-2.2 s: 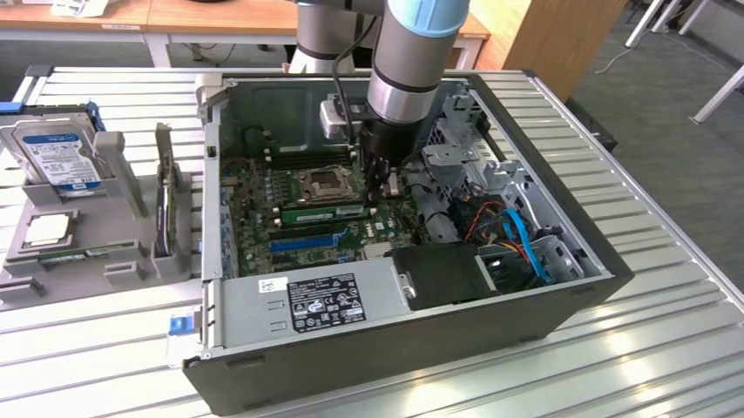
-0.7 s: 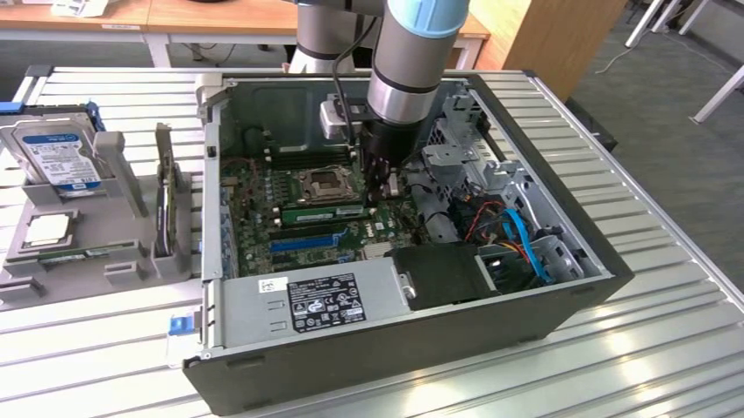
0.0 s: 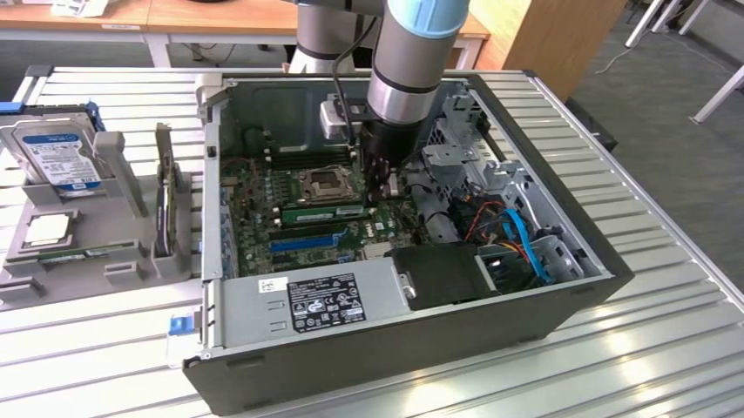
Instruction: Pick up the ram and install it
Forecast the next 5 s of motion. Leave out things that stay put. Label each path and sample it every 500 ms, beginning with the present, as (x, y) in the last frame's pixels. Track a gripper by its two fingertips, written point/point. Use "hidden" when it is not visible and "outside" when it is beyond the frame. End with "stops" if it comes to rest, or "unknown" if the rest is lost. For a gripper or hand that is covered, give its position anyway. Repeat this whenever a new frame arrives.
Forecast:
gripper: (368, 205)/(368, 205) (369, 202)/(369, 202) (370, 198)/(370, 198) (370, 193)/(370, 194) (371, 190)/(371, 190) (371, 190)/(371, 190) (368, 190)/(368, 191) (360, 191)/(360, 191) (351, 192)/(351, 192) (343, 193)/(343, 193) (335, 194)/(335, 194)

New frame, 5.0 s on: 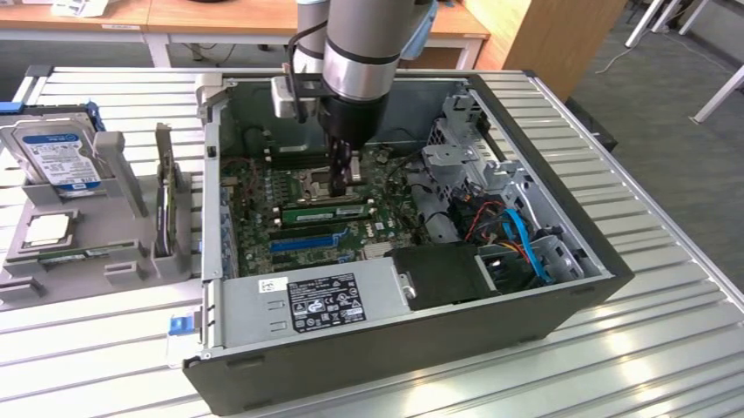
gripper: (335, 194)/(335, 194) (328, 194)/(328, 195) (321, 195)/(321, 195) (316, 196)/(316, 196) (315, 196)/(315, 196) (313, 196)/(313, 196) (313, 197)/(313, 197) (313, 199)/(313, 199) stops

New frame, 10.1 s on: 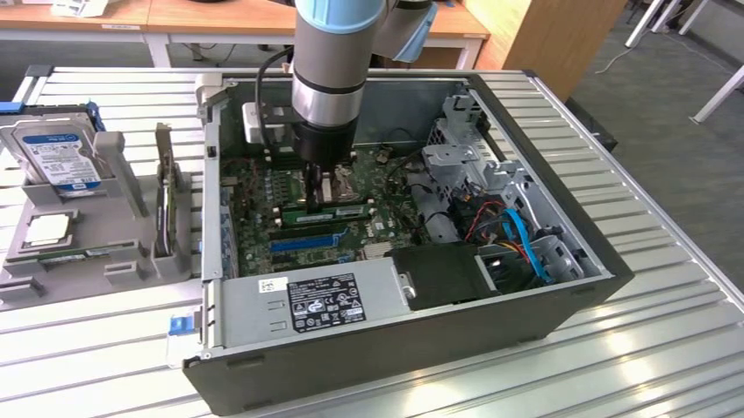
gripper: (312, 211)/(312, 211) (312, 211)/(312, 211) (312, 211)/(312, 211) (312, 211)/(312, 211) (312, 211)/(312, 211) (312, 211)/(312, 212) (313, 210)/(313, 210) (313, 205)/(313, 205) (313, 199)/(313, 199) (314, 192)/(314, 192) (314, 184)/(314, 184)

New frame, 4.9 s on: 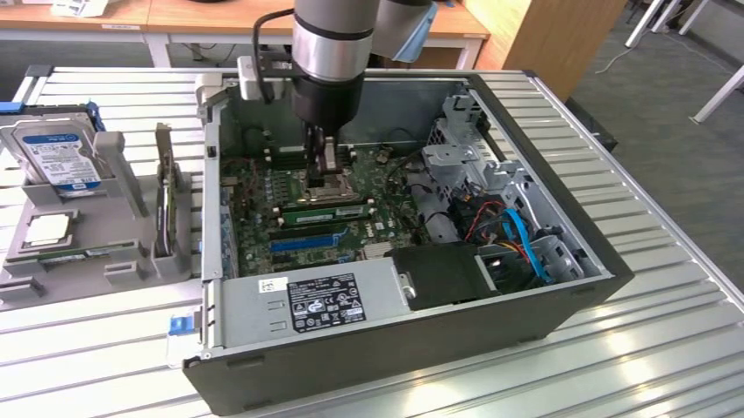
gripper: (314, 186)/(314, 186) (315, 177)/(315, 177) (315, 168)/(315, 169) (315, 161)/(315, 162) (316, 156)/(316, 156) (316, 152)/(316, 152) (316, 152)/(316, 152) (321, 151)/(321, 152) (328, 151)/(328, 151) (335, 151)/(335, 151) (341, 150)/(341, 150)

